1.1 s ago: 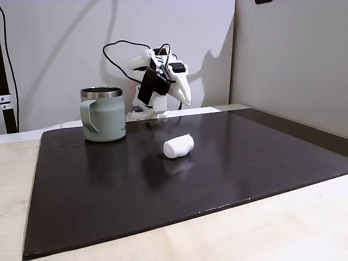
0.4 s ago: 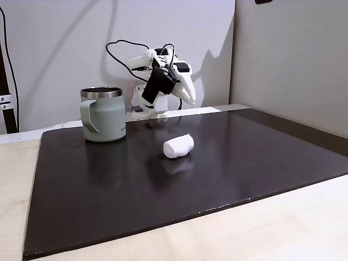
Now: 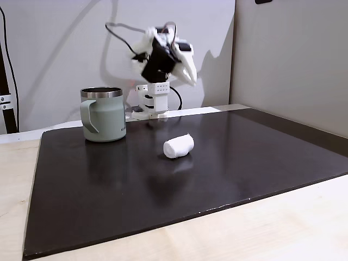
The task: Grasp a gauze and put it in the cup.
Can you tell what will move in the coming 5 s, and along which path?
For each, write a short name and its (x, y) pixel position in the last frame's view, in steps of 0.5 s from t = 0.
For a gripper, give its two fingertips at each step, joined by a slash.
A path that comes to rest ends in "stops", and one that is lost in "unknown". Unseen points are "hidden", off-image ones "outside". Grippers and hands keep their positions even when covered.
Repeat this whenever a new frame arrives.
white gauze roll: (178, 146) (178, 146) (178, 146) (178, 146) (176, 146) (165, 132) (155, 79) (123, 48) (89, 58) (89, 70) hidden
white robot gripper: (195, 84)/(193, 85) (186, 71)/(178, 79) (185, 94)/(172, 99) (186, 142)/(172, 136) (188, 153)/(173, 146) (176, 138)/(171, 135) (168, 86)/(164, 86) (135, 58)/(137, 60) (100, 69)/(104, 69) (99, 80)/(103, 80) (100, 79)/(107, 83)

